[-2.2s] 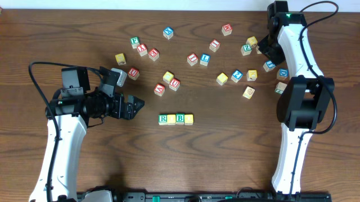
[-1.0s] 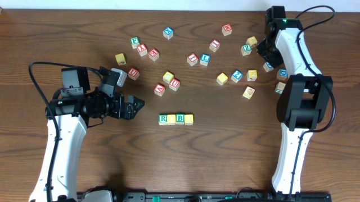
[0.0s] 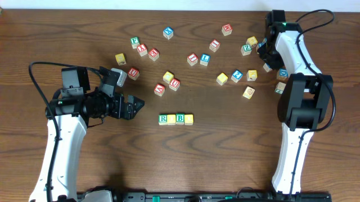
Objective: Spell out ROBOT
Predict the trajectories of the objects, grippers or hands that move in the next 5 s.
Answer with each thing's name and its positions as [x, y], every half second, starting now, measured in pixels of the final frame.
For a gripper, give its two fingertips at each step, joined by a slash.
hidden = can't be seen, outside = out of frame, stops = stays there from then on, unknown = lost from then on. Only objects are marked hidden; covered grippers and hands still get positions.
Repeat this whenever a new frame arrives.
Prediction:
blue T block: [269, 66] [269, 66] [269, 66] [269, 66] [269, 67] [266, 59] [255, 51] [229, 68] [217, 86] [206, 105] [199, 116]
robot's right gripper: [270, 61]/[275, 66] [270, 61]/[275, 66] [270, 61]/[276, 66] [270, 63]/[274, 67] [271, 63]/[274, 66] [276, 47]/[280, 50] [253, 47]/[259, 49] [226, 64]/[231, 65] [206, 98]/[211, 98] [197, 113]/[201, 112] [198, 113]/[202, 113]

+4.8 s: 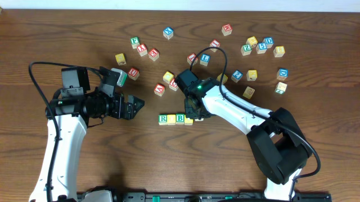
robot's right gripper: [197, 114]/[201, 113] [198, 113]/[203, 113] [199, 115]/[204, 115] [195, 119]/[199, 118] [192, 120]/[205, 119] [191, 120]/[205, 119] [194, 117]/[208, 117] [203, 102]/[203, 102] [209, 106]/[209, 106] [202, 111]/[202, 111] [203, 111]/[203, 111]

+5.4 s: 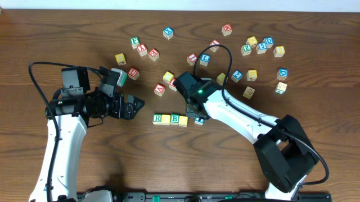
blue T block: [200, 120] [199, 121] [199, 121] [199, 122] [199, 122] hidden hidden hidden hidden hidden [191, 120]
robot's right gripper: [202, 111]/[202, 111] [203, 114]/[203, 114] [199, 114]/[199, 114] [200, 113]/[200, 113] [209, 119]/[209, 119] [208, 127]/[208, 127] [203, 122]/[203, 122] [201, 121]/[201, 121] [198, 122]/[198, 122] [198, 121]/[198, 121] [214, 109]/[214, 109]

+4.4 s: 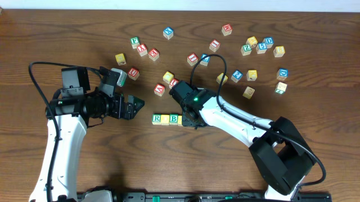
robot's right gripper: [197, 121]/[197, 121] [210, 113]/[210, 113] [222, 84]/[222, 84] [215, 87]/[215, 87] [197, 108]/[197, 108] [195, 124]/[195, 124] [188, 129]/[188, 129] [186, 132]/[186, 132] [183, 135]/[183, 135] [186, 138]/[186, 138] [186, 134]/[186, 134]

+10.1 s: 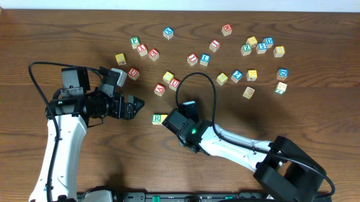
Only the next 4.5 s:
robot's left gripper: [121, 95]/[142, 103] [121, 95]/[143, 103] [121, 95]/[142, 103] [121, 95]/[142, 103] [121, 95]/[142, 103] [121, 95]/[142, 103] [121, 95]/[142, 103] [122, 96]/[136, 101] [117, 101]/[125, 102] [121, 102]/[122, 102]
robot's right gripper: [192, 129]/[192, 129] [191, 129]/[191, 129] [192, 128]/[192, 128] [192, 128]/[192, 128] [192, 131]/[192, 131] [209, 105]/[209, 105] [231, 85]/[258, 92] [241, 79]/[269, 86] stops

